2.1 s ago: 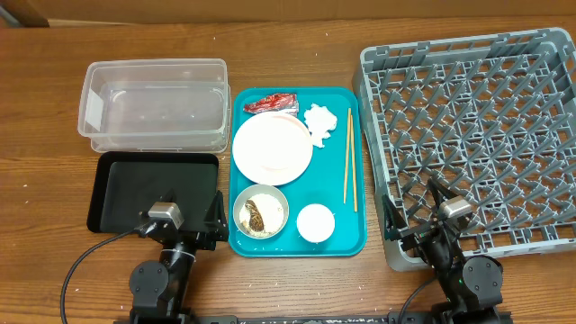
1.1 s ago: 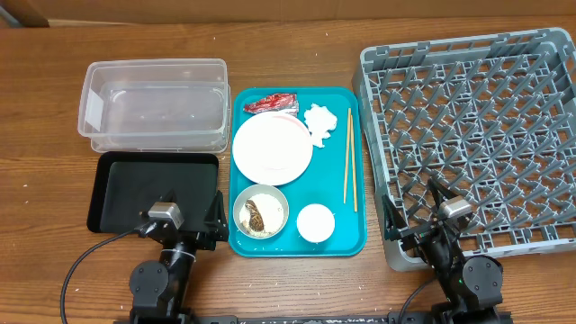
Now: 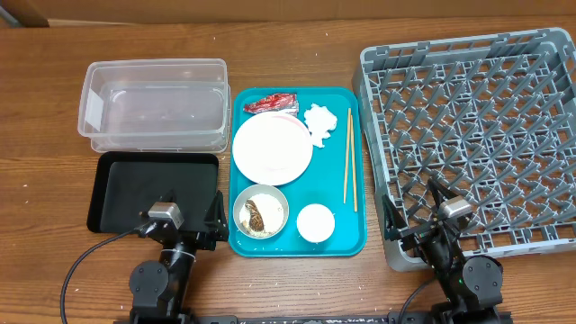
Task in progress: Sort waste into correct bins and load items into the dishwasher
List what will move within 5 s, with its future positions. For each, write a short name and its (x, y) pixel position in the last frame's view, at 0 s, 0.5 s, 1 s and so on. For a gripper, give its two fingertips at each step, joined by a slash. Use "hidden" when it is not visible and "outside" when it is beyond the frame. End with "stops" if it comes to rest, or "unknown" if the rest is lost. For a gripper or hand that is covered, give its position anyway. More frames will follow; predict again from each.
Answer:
white cup: (315, 223) (315, 223) (315, 223) (315, 223) (315, 223) (315, 223) (315, 223) (316, 216) (317, 210) (318, 201) (320, 159)
robot's left gripper: (175, 192)/(218, 193) (174, 191)/(217, 192) (197, 187)/(234, 198) (191, 174)/(235, 185) (239, 151)/(271, 154) (286, 204)/(314, 214) (288, 207)/(308, 213) (292, 199)/(312, 205) (304, 216)/(305, 217) (298, 193)/(298, 193) (292, 154)/(292, 154)
robot's right gripper: (385, 196)/(428, 180) (385, 196)/(428, 180) (370, 209)/(407, 185) (379, 206)/(415, 187) (360, 170)/(396, 158) (387, 150)/(423, 167) (388, 151)/(424, 170) (388, 152)/(424, 171) (388, 155)/(425, 175) (388, 159)/(425, 178) (346, 171)/(364, 152)

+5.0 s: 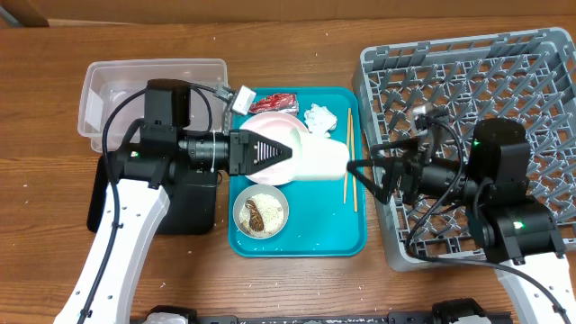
white cup: (320, 157) (318, 166) (347, 170) (416, 180) (418, 207) (416, 212) stops
grey bowl: (261, 212) (261, 212) (261, 212) (261, 212) (261, 212) (261, 212) (261, 212) (261, 207) (254, 200) (224, 192) (202, 177)
brown food scrap: (255, 216) (255, 216) (255, 216) (255, 216) (255, 216) (255, 216) (255, 216) hidden hidden (219, 201) (191, 191)
robot's left gripper: (291, 153)/(291, 153) (293, 160)/(293, 160) (292, 157)/(291, 161) (275, 156)/(289, 157) (265, 170)/(285, 171) (220, 191)/(246, 188) (270, 206)/(293, 213) (286, 209)/(287, 209) (281, 212)/(282, 212) (236, 182)/(236, 182) (195, 166)/(196, 166)
robot's right gripper: (347, 168)/(367, 152) (323, 199)/(327, 166) (330, 181)/(341, 164) (414, 189)/(440, 203) (403, 194)/(441, 214) (346, 172)/(379, 173) (330, 171)/(366, 177) (333, 173)/(371, 181) stops

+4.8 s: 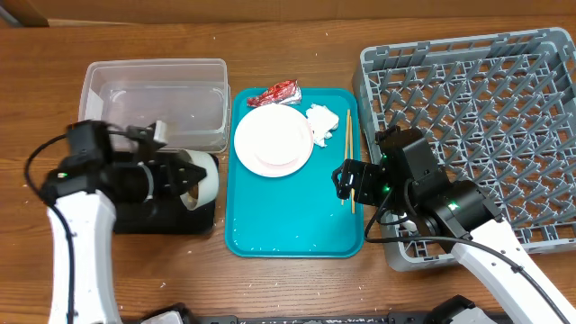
grey bowl: (199, 179) (208, 174) (191, 169) (182, 165) (186, 165) (212, 171) (253, 173) (283, 173) (283, 193) (283, 212) (281, 212)
brown food scrap: (191, 187) (191, 197) (177, 202) (172, 203) (172, 203) (172, 203) (172, 203) (172, 203) (172, 203) (172, 203) hidden
white rice: hidden (196, 198) (186, 197) (182, 197) (182, 197) (182, 197) (178, 195) stops
robot's left gripper: (205, 173)/(205, 173) (202, 167)/(202, 167) (176, 167)/(176, 167) (179, 170)/(179, 170) (179, 167)/(179, 167) (200, 172)/(200, 172) (247, 180)/(247, 180) (277, 179)/(277, 179) (276, 208)/(276, 208) (260, 203)/(288, 209) (271, 96)/(301, 106)

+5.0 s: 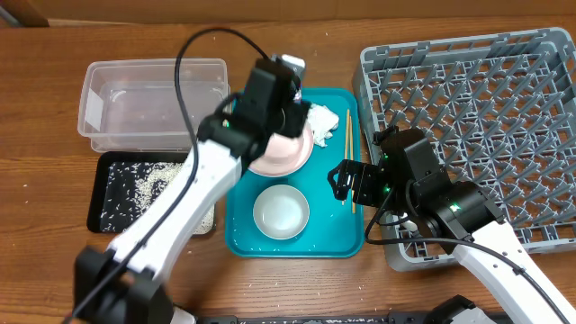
crumpled white napkin: (322, 123) (322, 123) (322, 122) (321, 121) (321, 121) (321, 121) (321, 124) (312, 96) (275, 77) (191, 106) hidden
robot's left gripper: (271, 96)/(301, 106) (274, 77)/(303, 90) (287, 96)/(287, 96) (250, 79)/(250, 79) (181, 82)/(206, 76) (281, 73)/(313, 86) (313, 105)/(325, 113) (313, 90)/(313, 90) (279, 71)/(279, 71) (163, 76)/(191, 72) (184, 109)/(222, 107)
robot's right gripper: (330, 177)/(370, 186) (330, 177)/(370, 186) (332, 181)/(372, 190) (333, 184)/(374, 194) stops

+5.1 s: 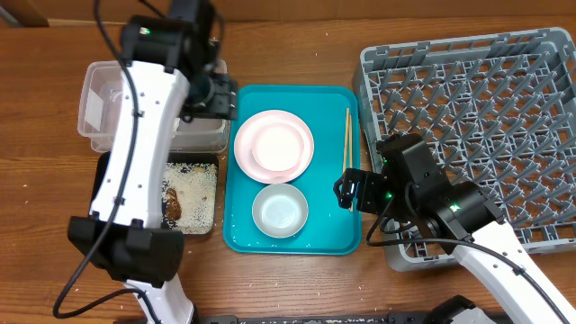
robot's left gripper: (197, 115)/(234, 116) (239, 160)/(267, 166) (206, 184)/(247, 186) (227, 199)/(273, 200) (263, 210)/(299, 218) (262, 205)/(298, 212) (257, 208)/(288, 213) (221, 189)/(273, 196) (217, 187)/(271, 194) (206, 131)/(260, 136) (174, 171)/(226, 178)
robot's right gripper: (336, 188)/(378, 197) (345, 193)/(388, 203) (341, 181)/(383, 190) (367, 156)/(408, 172) (368, 173)/(411, 187) (368, 173)/(408, 186) (352, 180)/(393, 190) stops

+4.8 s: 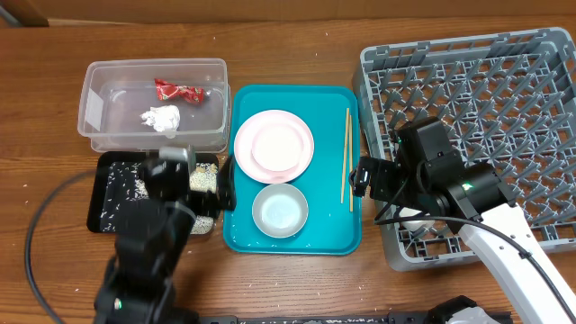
grey bowl: (280, 211) (280, 211) (280, 211) (280, 211) (280, 211) (280, 211) (280, 211) (284, 215) (313, 187) (437, 113) (475, 112)
robot's left gripper: (180, 151)/(231, 157) (170, 187)/(219, 192) (177, 188)/(224, 193) stops
robot's right gripper: (351, 179)/(394, 190) (351, 179)/(394, 190) (351, 179)/(394, 190) (351, 179)/(394, 190) (343, 165)/(384, 177) (287, 207)/(329, 202) (295, 213)/(318, 204) (309, 209)/(310, 208) (330, 197)/(330, 197) (469, 127)/(469, 127) (494, 134)/(494, 135)

